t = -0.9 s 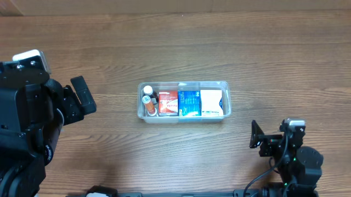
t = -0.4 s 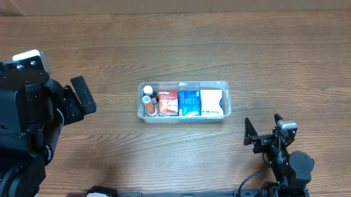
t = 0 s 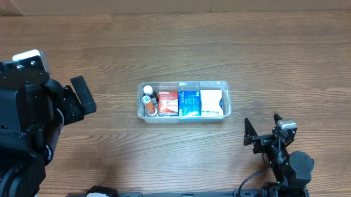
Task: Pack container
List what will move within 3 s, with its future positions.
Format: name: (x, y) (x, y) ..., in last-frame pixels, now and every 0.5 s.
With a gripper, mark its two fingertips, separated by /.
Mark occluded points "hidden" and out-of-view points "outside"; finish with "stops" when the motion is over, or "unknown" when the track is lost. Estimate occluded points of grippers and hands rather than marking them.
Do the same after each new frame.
robot's left gripper: (29, 97)/(81, 82) (27, 99)/(78, 84) (67, 114)/(103, 105) (98, 140)/(126, 135) (102, 141)/(128, 136) stops

